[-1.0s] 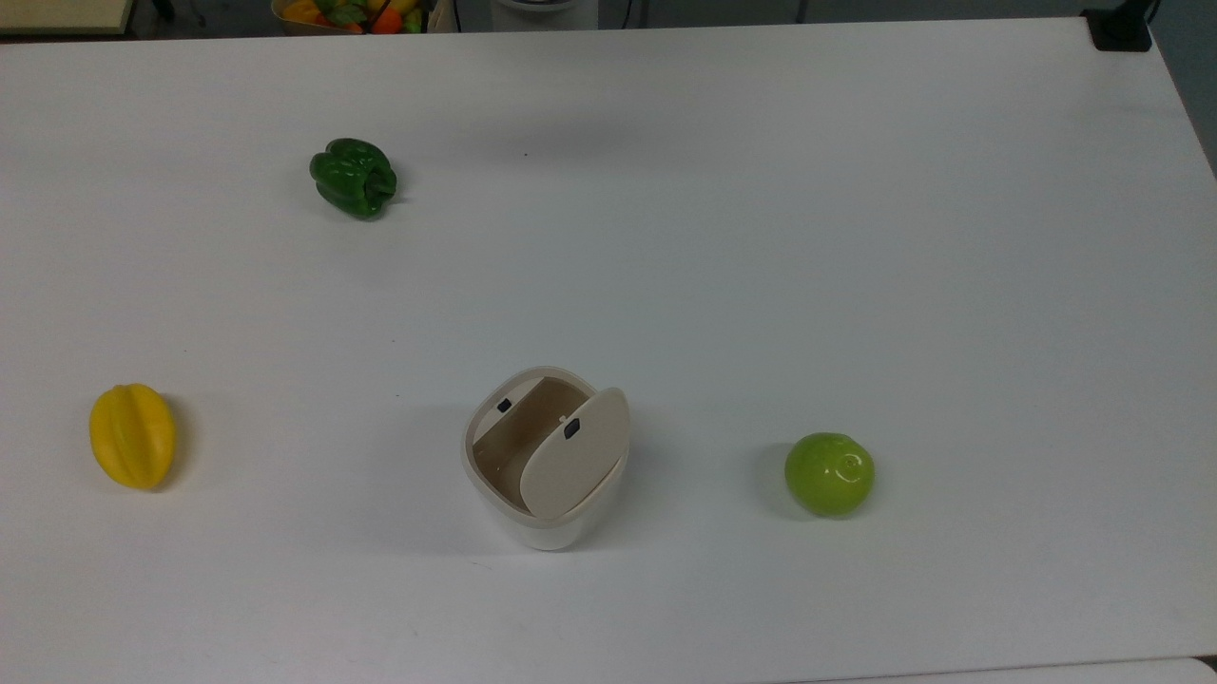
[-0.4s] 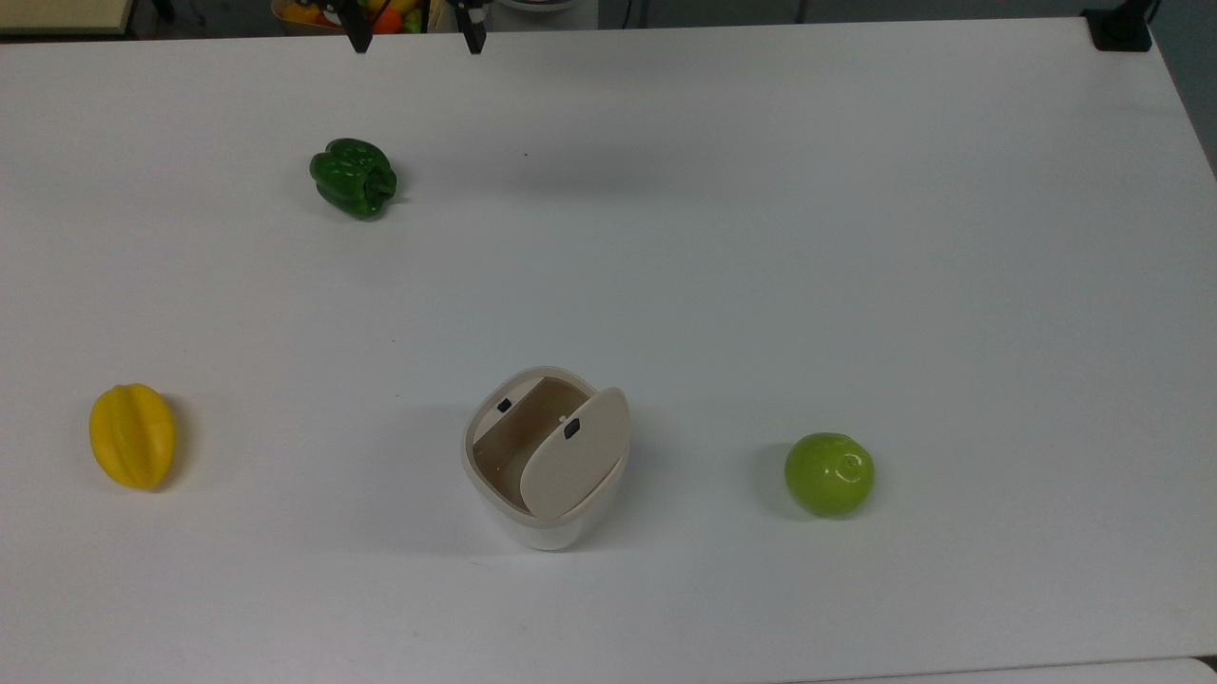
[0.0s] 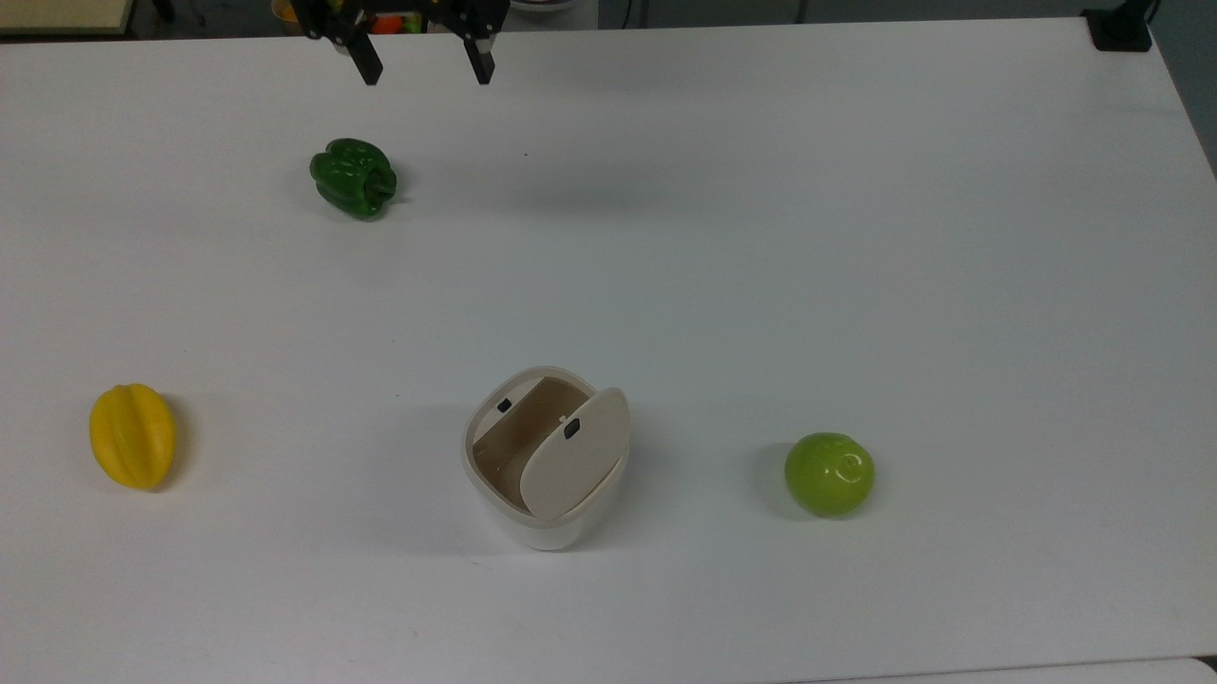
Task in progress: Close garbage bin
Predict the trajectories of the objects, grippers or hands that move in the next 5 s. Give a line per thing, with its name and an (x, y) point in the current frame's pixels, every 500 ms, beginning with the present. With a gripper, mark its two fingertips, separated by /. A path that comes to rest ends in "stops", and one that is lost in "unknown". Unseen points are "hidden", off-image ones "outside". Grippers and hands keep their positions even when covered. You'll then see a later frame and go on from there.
white garbage bin lid: (576, 454) (576, 454) (576, 454) (576, 454) (576, 454) (576, 454) (570, 451) (545, 442) stops
gripper: (383, 84)/(484, 82) (396, 112)/(496, 99) (443, 142)/(465, 138) (489, 273)/(490, 273) (595, 364)/(596, 363) (604, 429)/(605, 429) (574, 451)/(575, 451) (529, 431)/(530, 431) (530, 425)/(531, 425) (524, 413)/(525, 413) (473, 200)/(474, 200)

